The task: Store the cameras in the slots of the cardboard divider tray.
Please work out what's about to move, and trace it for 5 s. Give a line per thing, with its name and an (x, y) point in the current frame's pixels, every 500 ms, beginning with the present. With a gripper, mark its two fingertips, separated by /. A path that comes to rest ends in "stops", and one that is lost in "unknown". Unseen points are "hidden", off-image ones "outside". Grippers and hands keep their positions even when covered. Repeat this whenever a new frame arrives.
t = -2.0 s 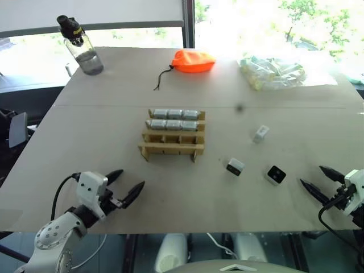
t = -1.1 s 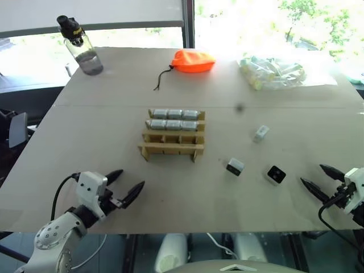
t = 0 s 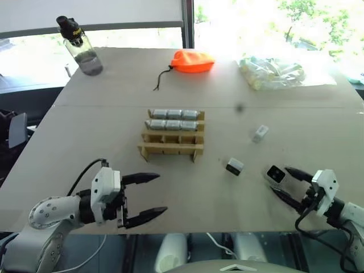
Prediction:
small silver camera with black face: (276, 175) (276, 175) (275, 171) (246, 125) (200, 136) (192, 142) (187, 156) (186, 158) (187, 157) (169, 142) (153, 131)
left gripper: (160, 176)/(168, 208) (163, 178)/(167, 214) (162, 181)/(164, 217) (164, 150)/(172, 179) (178, 130)/(189, 148) (180, 139)/(189, 157) (180, 140)/(188, 161) (181, 152)/(185, 165) (183, 152)/(184, 161) (164, 138)/(167, 147) (148, 126)/(148, 135)
right gripper: (284, 168)/(270, 187) (280, 170)/(270, 184) (280, 168)/(271, 179) (252, 117)/(243, 136) (202, 126)/(205, 144) (193, 132)/(198, 149) (187, 147)/(194, 162) (186, 149)/(193, 163) (189, 145)/(193, 165) (224, 133)/(218, 166) (269, 160)/(258, 185)

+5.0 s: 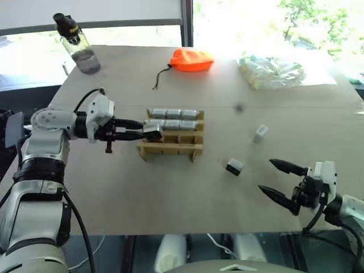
small silver camera with black face: (153, 131) (159, 128) (150, 134) (154, 136) (152, 138) (152, 138) (152, 138) (152, 138) (147, 140) stops
small silver camera with black face: (234, 167) (234, 167) (234, 167) (234, 167) (234, 167) (234, 167) (234, 167) (233, 166) (193, 124) (173, 130) (162, 138)
left gripper: (148, 126)/(148, 135) (154, 122)/(155, 131) (147, 129)/(146, 137) (149, 132)/(148, 140) (144, 121)/(140, 146) (140, 160)/(129, 193) (147, 165)/(144, 204) (148, 162)/(146, 199) (131, 151)/(135, 183) (117, 154)/(128, 183) (106, 157)/(124, 184)
right gripper: (269, 160)/(258, 185) (272, 163)/(263, 189) (273, 162)/(263, 187) (274, 160)/(264, 185) (274, 162)/(262, 186) (253, 157)/(239, 180) (245, 155)/(233, 177) (237, 162)/(231, 169) (197, 118)/(192, 129) (178, 124)/(176, 136) (167, 131)/(166, 142)

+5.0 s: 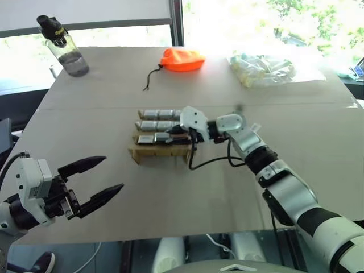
small silver camera: (254, 131) (254, 131) (256, 132) (257, 132) (256, 132) (255, 133) (247, 130) (230, 119) (213, 107) (175, 138) (180, 134)
left gripper: (106, 157)/(124, 184) (108, 152)/(125, 180) (121, 149)/(135, 178) (130, 148)/(141, 176) (134, 145)/(144, 174) (137, 144)/(145, 173) (135, 146)/(144, 175) (133, 145)/(142, 173) (130, 143)/(140, 172) (117, 148)/(130, 176) (115, 148)/(130, 177)
right gripper: (167, 131)/(166, 142) (168, 129)/(168, 150) (220, 119)/(213, 138) (263, 115)/(248, 128) (268, 122)/(247, 128) (262, 129)/(244, 131) (252, 127)/(239, 129) (235, 116)/(224, 120) (218, 105)/(208, 110) (177, 130)/(177, 143) (182, 127)/(183, 139)

